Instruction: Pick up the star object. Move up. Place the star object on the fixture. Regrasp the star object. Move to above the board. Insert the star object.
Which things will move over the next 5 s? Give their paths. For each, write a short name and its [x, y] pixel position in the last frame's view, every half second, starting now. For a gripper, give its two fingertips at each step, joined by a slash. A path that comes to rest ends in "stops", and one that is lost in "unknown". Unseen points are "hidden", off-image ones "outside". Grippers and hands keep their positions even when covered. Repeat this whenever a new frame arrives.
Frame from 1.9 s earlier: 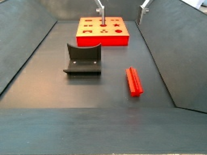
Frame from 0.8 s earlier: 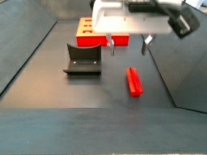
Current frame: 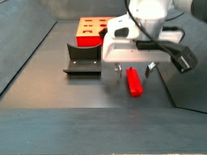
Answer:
red star peg: [134, 82] [136, 82] [136, 82] [137, 75] [138, 69] [140, 60] [145, 41] [146, 27] [130, 20] [116, 18] [104, 17]
gripper: [121, 77]/[144, 77] [127, 79]/[138, 79] [127, 79]/[137, 79] [127, 78]/[138, 78] [128, 68]/[139, 68] [129, 59]/[141, 59] [132, 42]/[145, 42] [133, 27]/[147, 27] [119, 21]/[132, 21] [107, 19]/[119, 18] [96, 17]/[108, 17]

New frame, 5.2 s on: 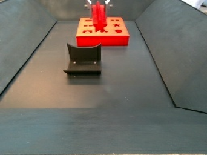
red star peg: [99, 17] [88, 18] [84, 23] [84, 35] [84, 53] [83, 56] stops
gripper: [92, 17]/[104, 17] [81, 15]/[94, 15] [77, 14]/[89, 14] [78, 29]/[90, 29] [79, 48]/[89, 48] [78, 51]/[88, 50] [70, 43]/[93, 43] [67, 25]/[93, 25] [67, 5]/[94, 3] [68, 6]/[94, 3] [68, 7]/[95, 4]

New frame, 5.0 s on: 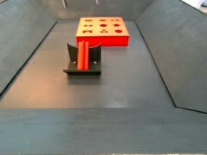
red star peg: [83, 55] [83, 55] [83, 55] [83, 55] [83, 55] [83, 55] [83, 54] [83, 53] [81, 50] [75, 33] [68, 14]
gripper: [68, 7]/[95, 4] [67, 7]/[95, 4] [67, 5]/[96, 4] [67, 4]/[97, 3] [70, 17]/[98, 15] [73, 37]/[98, 35] [74, 50]/[98, 47] [74, 53]/[97, 51] [77, 48]/[88, 47] [70, 31]/[82, 30] [62, 9]/[76, 8]

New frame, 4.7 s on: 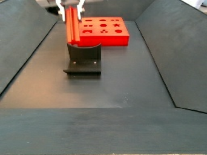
red star peg: [72, 26] [66, 6] hidden hidden hidden hidden hidden [125, 0] [123, 1] [120, 5] [119, 9]
gripper: [67, 22]/[80, 21] outside outside outside outside outside outside outside outside outside/[124, 0] [115, 6]/[122, 7]

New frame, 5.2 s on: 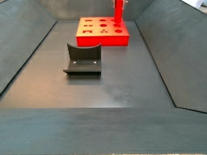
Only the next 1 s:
red star peg: [118, 11] [115, 14] [120, 17]
gripper: [115, 7]/[122, 9] [112, 10]/[119, 12] [116, 12]/[124, 13]

